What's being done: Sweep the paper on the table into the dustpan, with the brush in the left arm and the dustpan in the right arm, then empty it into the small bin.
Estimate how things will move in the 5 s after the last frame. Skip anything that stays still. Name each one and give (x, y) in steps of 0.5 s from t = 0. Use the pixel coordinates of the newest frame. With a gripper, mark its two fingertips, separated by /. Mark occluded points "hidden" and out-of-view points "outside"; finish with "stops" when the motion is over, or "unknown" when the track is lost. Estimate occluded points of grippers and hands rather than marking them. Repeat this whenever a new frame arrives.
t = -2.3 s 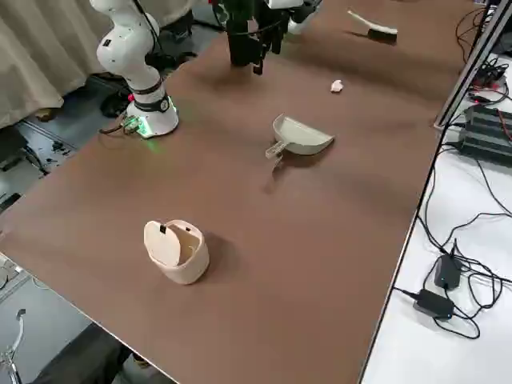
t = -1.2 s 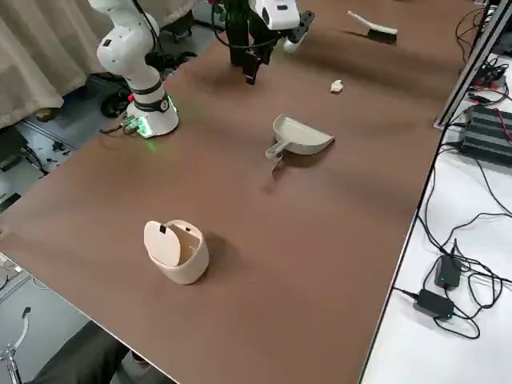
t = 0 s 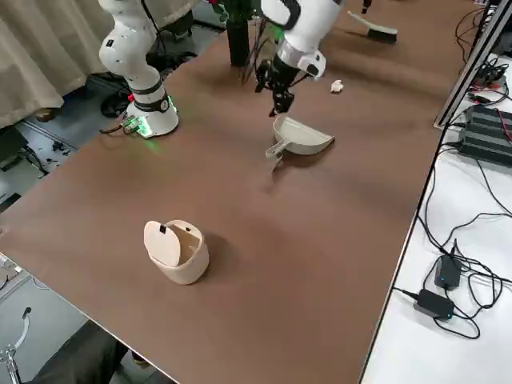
pale green dustpan: (301, 138) (301, 138) (301, 138) (301, 138) (300, 137) (300, 136) (300, 133) (305, 126) (312, 116) (316, 111) (319, 108)
hand brush with black bristles: (378, 30) (378, 30) (378, 29) (378, 28) (383, 24) (389, 20) (392, 21) (380, 36) (355, 61) (341, 71) (332, 76)
robot's left gripper: (364, 12)/(368, 5) (357, 20)/(360, 14) (355, 22)/(358, 16) (355, 22)/(357, 19) (359, 19)/(360, 16) (370, 8)/(371, 6) (367, 13)/(368, 10) (355, 27)/(358, 25) (332, 49)/(334, 46) (317, 54)/(320, 52) (305, 59)/(308, 57)
robot's right gripper: (271, 115)/(258, 93) (286, 131)/(265, 114) (282, 148)/(261, 133) (284, 153)/(264, 139) (283, 156)/(265, 144) (279, 152)/(271, 147) (280, 150)/(273, 145) (287, 140)/(280, 135) (293, 128)/(286, 124) (296, 120)/(290, 116) (300, 118)/(294, 114)

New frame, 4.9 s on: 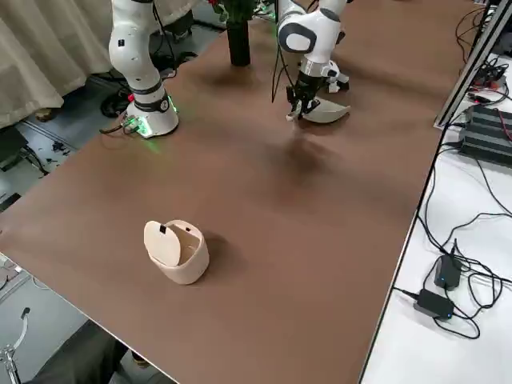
pale green dustpan: (318, 108) (322, 106) (322, 106) (322, 106) (323, 108) (323, 110) (323, 113) (326, 117) (327, 123) (325, 131) (323, 139)
hand brush with black bristles: (332, 76) (330, 78) (329, 79) (328, 81) (353, 57) (378, 33) (402, 9) (400, 14) (396, 18) (391, 22) (387, 25)
crumpled white paper: (334, 87) (330, 90) (325, 94) (321, 97) (321, 99) (322, 101) (322, 102) (326, 106) (330, 113) (333, 124) (336, 135)
robot's left gripper: (305, 59)/(308, 56) (304, 61)/(307, 58) (296, 67)/(299, 64) (296, 69)/(299, 67) (315, 54)/(317, 51) (345, 33)/(346, 30) (374, 4)/(376, 1) outside (372, 9)/(374, 7) (366, 15)/(368, 13) (365, 14)/(366, 12)
robot's right gripper: (299, 118)/(293, 114) (302, 117)/(296, 113) (302, 117)/(296, 113) (302, 117)/(296, 113) (301, 119)/(296, 115) (298, 123)/(293, 118) (296, 120)/(292, 114) (296, 119)/(291, 113) (292, 122)/(289, 116) (290, 125)/(290, 118) (283, 125)/(284, 118)

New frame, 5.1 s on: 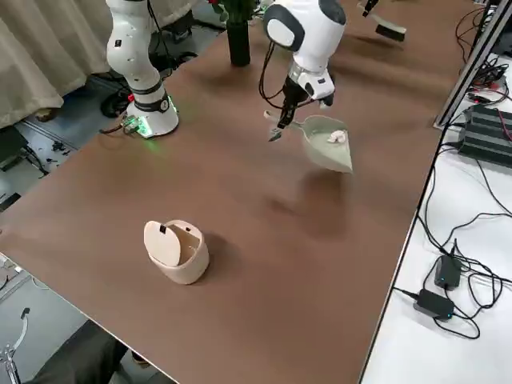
pale green dustpan: (322, 141) (313, 157) (304, 173) (294, 188) (281, 194) (267, 200) (269, 201) (270, 203) (271, 204) (254, 203) (238, 202)
crumpled white paper: (337, 138) (333, 156) (329, 174) (324, 191) (312, 206) (300, 221) (302, 221) (304, 222) (306, 222) (282, 222) (265, 222)
robot's right gripper: (281, 126)/(282, 119) (260, 139)/(264, 131) (257, 144)/(264, 137) (258, 144)/(267, 140) (255, 148)/(266, 147) (263, 148)/(274, 149) (283, 150)/(294, 149) (283, 160)/(294, 159) (276, 157)/(286, 156) (265, 155)/(275, 155) (244, 158)/(253, 160)

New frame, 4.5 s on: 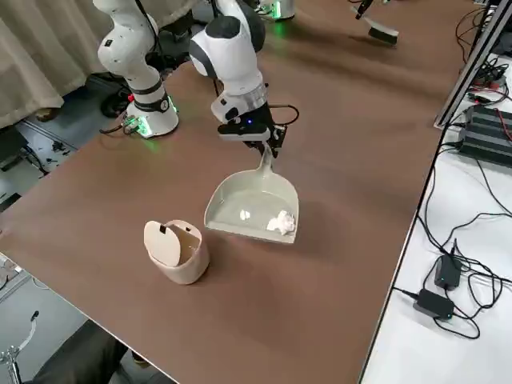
pale green dustpan: (254, 203) (238, 202) (222, 201) (206, 200) (198, 200) (190, 199) (184, 198) (177, 196) (173, 193) (170, 191) (167, 189)
crumpled white paper: (282, 222) (265, 222) (247, 222) (230, 222) (222, 223) (213, 223) (205, 222) (198, 220) (195, 218) (192, 215) (189, 215)
robot's left gripper: (358, 17)/(359, 15) (356, 19)/(358, 17) (356, 19)/(358, 17) (356, 20)/(358, 18) (356, 21)/(358, 18) (357, 21)/(361, 15) outside outside outside outside outside
robot's right gripper: (265, 155)/(275, 155) (244, 158)/(253, 160) (237, 154)/(247, 155) (230, 149)/(239, 150) (220, 150)/(229, 152) (217, 148)/(226, 150) (212, 142)/(220, 144) (204, 143)/(212, 146) (203, 139)/(211, 142) (200, 133)/(208, 136) (191, 136)/(198, 139)

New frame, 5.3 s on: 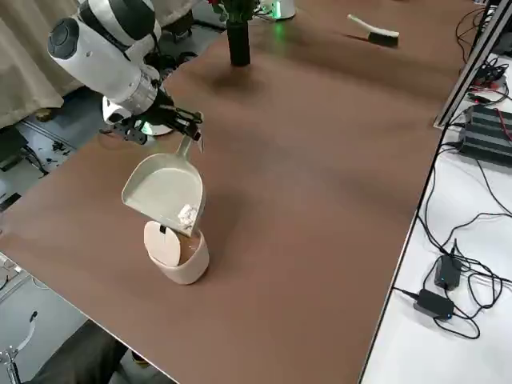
pale green dustpan: (166, 189) (165, 188) (165, 188) (164, 187) (163, 187) (161, 186) (158, 187) (160, 185) (162, 182) (156, 184) (152, 186)
crumpled white paper: (187, 216) (188, 215) (188, 214) (187, 213) (186, 213) (184, 213) (180, 214) (181, 211) (184, 208) (179, 211) (176, 213)
robot's right gripper: (190, 134)/(198, 137) (184, 134)/(193, 136) (183, 132)/(192, 134) (181, 130)/(189, 132) (178, 130)/(186, 132) (176, 129)/(184, 131) (169, 130)/(177, 132) (166, 128)/(174, 130) (171, 125)/(179, 127) (165, 127)/(173, 129) (163, 129)/(172, 131)

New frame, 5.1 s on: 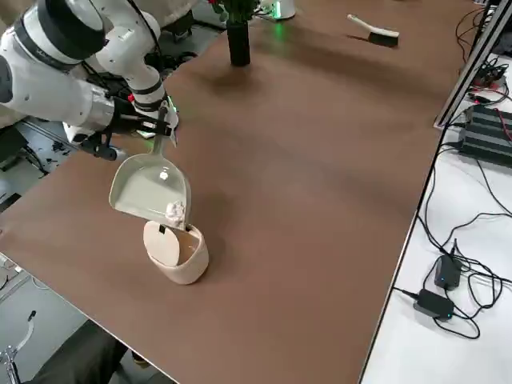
pale green dustpan: (151, 186) (149, 183) (146, 179) (146, 177) (145, 177) (144, 178) (143, 180) (143, 182) (140, 184) (140, 183) (139, 180)
crumpled white paper: (175, 213) (174, 210) (173, 206) (173, 204) (173, 203) (172, 203) (173, 206) stops
robot's right gripper: (161, 129)/(170, 131) (156, 123)/(165, 126) (156, 121)/(166, 124) (155, 120)/(165, 122) (153, 118)/(163, 120) (152, 118)/(162, 120) (149, 118)/(159, 120) (148, 123)/(158, 125) (145, 125)/(155, 127) (148, 125)/(159, 126) (145, 119)/(156, 120)

